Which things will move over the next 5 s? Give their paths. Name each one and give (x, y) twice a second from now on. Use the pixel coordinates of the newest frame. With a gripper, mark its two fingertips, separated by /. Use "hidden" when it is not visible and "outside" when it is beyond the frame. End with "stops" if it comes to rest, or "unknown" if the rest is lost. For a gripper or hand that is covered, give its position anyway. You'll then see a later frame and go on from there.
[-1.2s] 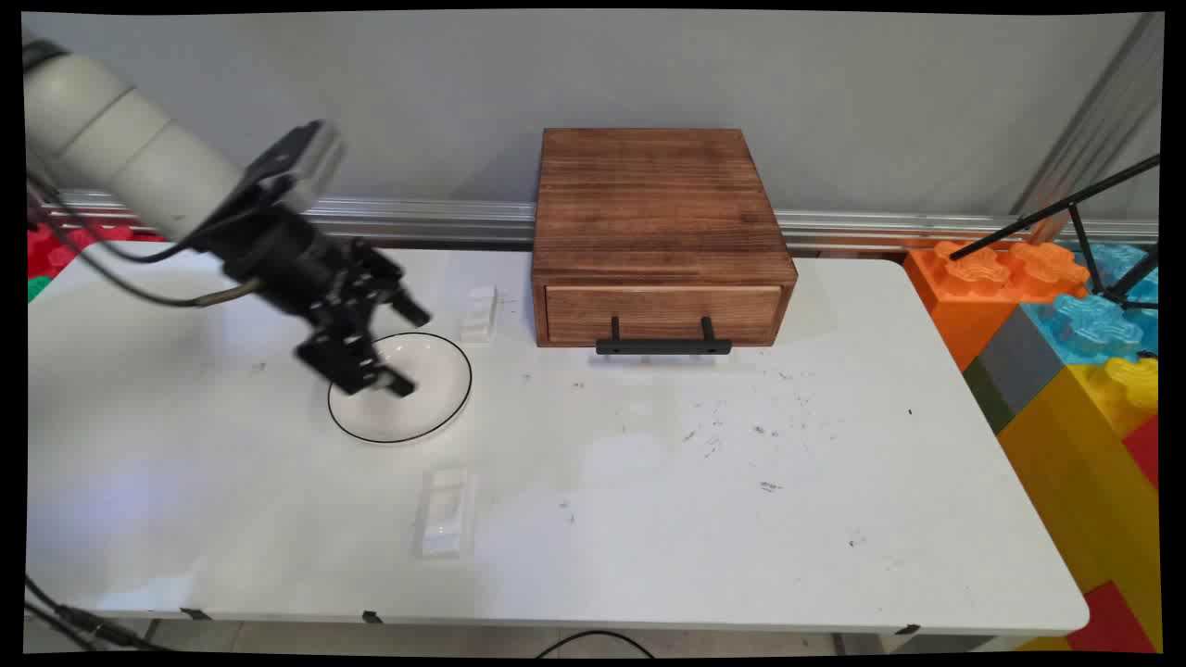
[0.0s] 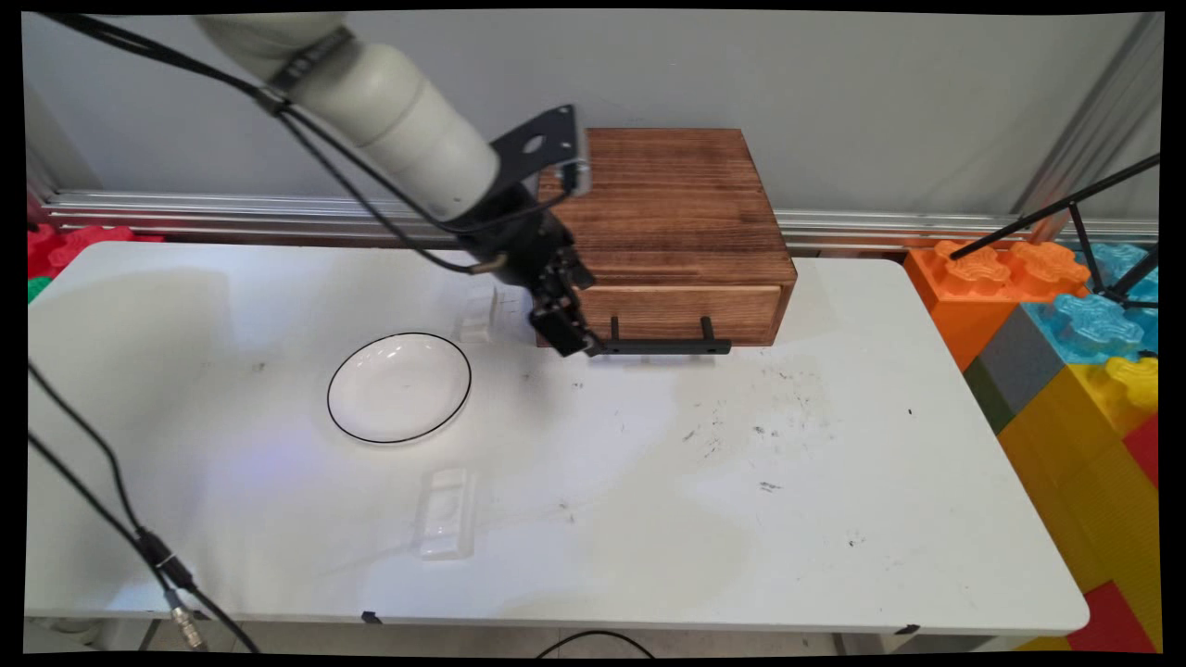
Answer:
wooden drawer with black handle: (662, 311) (662, 311) (662, 311) (662, 311) (662, 311) (662, 311) (662, 311) (662, 313) (663, 321) (667, 334) (671, 347)
robot gripper: (589, 283)/(593, 350) (628, 293)/(637, 359) (643, 311)/(654, 371) (649, 324)/(659, 382) (654, 334)/(663, 393) (655, 338)/(666, 399) (656, 341)/(670, 403) (656, 345)/(671, 409) (656, 358)/(670, 424) (656, 386)/(669, 456) (657, 416)/(672, 494)

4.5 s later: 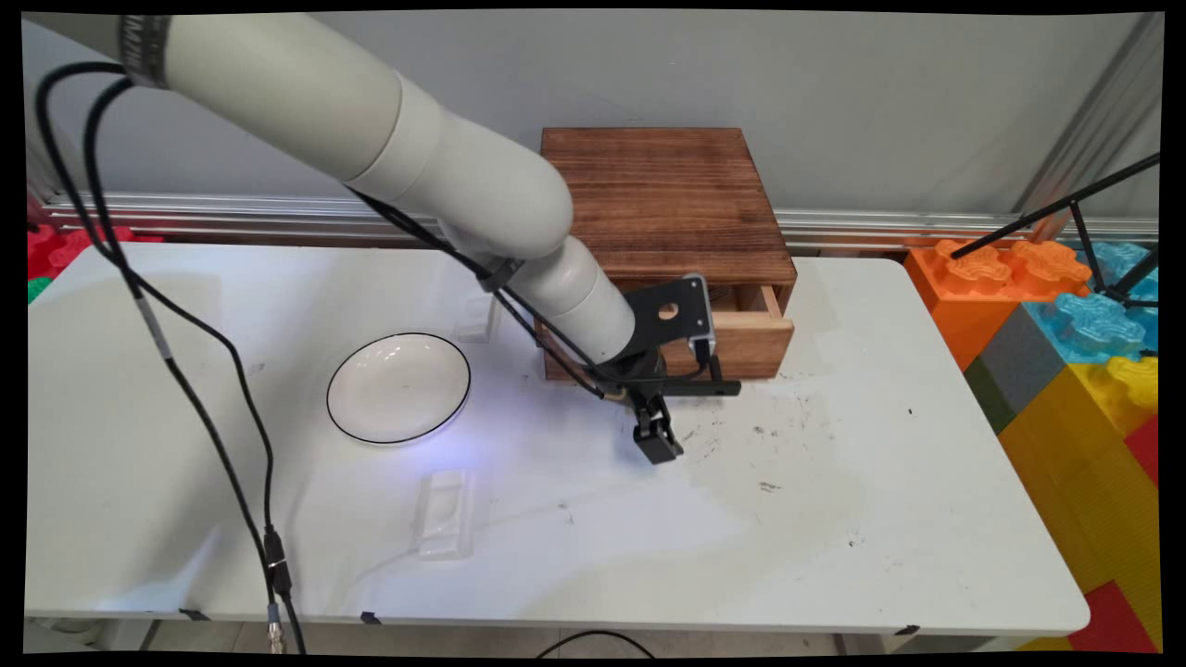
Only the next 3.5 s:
wooden drawer with black handle: (667, 333) (671, 346) (674, 359) (677, 371) (680, 383) (683, 394) (685, 403) (687, 409)
metal knife: hidden hidden (658, 306) (659, 323) (661, 340) (662, 355) (663, 365) (664, 372)
metal fork: hidden hidden (669, 346) (671, 366) (673, 385) (675, 402) (677, 413) (679, 421)
robot gripper: (656, 384)/(669, 454) (657, 414)/(672, 492) (658, 445)/(674, 530) (659, 472)/(676, 563) (661, 499)/(677, 595) (662, 522)/(679, 623) (661, 538)/(679, 640) (659, 551)/(676, 654)

